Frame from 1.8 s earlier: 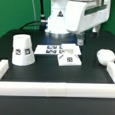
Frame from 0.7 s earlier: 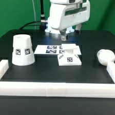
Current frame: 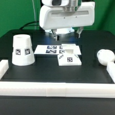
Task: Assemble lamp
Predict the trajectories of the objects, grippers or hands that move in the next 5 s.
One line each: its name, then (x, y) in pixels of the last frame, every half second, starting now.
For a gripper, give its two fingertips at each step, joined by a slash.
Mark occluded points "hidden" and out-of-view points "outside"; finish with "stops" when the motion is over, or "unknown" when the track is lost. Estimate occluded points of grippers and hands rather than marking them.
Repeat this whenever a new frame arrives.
white square lamp base: (69, 56) (69, 56) (69, 56) (70, 56) (70, 56) (77, 61) (88, 70) (95, 74) (98, 75) (101, 76) (102, 76)
gripper: (59, 40)/(76, 37) (59, 39)/(78, 39) (60, 46)/(78, 46) (61, 49)/(77, 48) (63, 49)/(76, 48) (67, 52)/(82, 52) (81, 62)/(97, 61) (89, 68)/(107, 67) (93, 69)/(111, 68) (87, 67)/(110, 66) (92, 52)/(113, 51)

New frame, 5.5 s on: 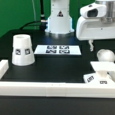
white lamp bulb: (106, 57) (106, 57) (106, 57) (106, 57) (106, 57) (105, 57) (100, 45) (98, 37) (96, 34) (97, 33) (100, 34)
gripper: (96, 51)/outside (99, 50)/outside (97, 51)/outside (96, 56)/(114, 55) (95, 60)/(114, 59) (95, 61)/(111, 61) (91, 53)/(106, 50) (89, 43)/(105, 40) (88, 41)/(104, 37) (89, 36)/(107, 33) (94, 31)/(114, 29)

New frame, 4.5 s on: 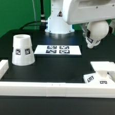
white lamp bulb: (97, 33) (100, 34) (104, 36) (107, 40) (107, 46) (107, 49) (106, 50) stops
gripper: (89, 36)/(107, 33) (94, 31)/(114, 29) (96, 32)/outside (100, 38)/outside (100, 43)/outside (100, 47)/outside (99, 48)/outside (97, 43)/outside (95, 35)/outside (97, 41)/outside (96, 45)/outside

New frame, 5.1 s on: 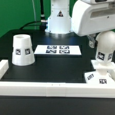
gripper: (96, 46)/outside (97, 46)/(114, 41) (95, 45)/(114, 42) (95, 44)/outside (96, 43)/outside (99, 42)/outside (103, 42)/(114, 47) (99, 41)/outside (95, 42)/outside (94, 42)/outside (94, 44)/outside

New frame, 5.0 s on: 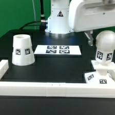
white square lamp base: (102, 75) (102, 75) (102, 75) (102, 75) (102, 75) (102, 75) (99, 75) (98, 75) (100, 75) (101, 76) (102, 76)
white lamp bulb: (106, 49) (106, 49) (106, 49) (106, 49) (106, 49) (105, 50) (102, 50) (101, 50) (103, 50) (104, 51) (105, 51)
gripper: (94, 44)/outside (99, 45)/(114, 39) (104, 47)/(109, 39) (111, 50)/(105, 41) (112, 51)/(100, 42) (110, 50)/(100, 43) (102, 50)/(99, 43) (97, 50)/(103, 43) (94, 49)/(108, 45) (94, 48)/(114, 46) (94, 47)/outside

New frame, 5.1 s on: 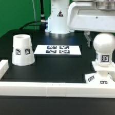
white lamp bulb: (104, 51) (106, 52) (107, 52) (106, 52) stops
gripper: (94, 46)/outside (99, 45)/outside (103, 45)/(114, 51) (104, 45)/(111, 52) (99, 45)/outside (96, 46)/outside (93, 47)/outside (94, 49)/outside (98, 51)/(111, 44) (101, 51)/(107, 43) (109, 52)/(103, 43)

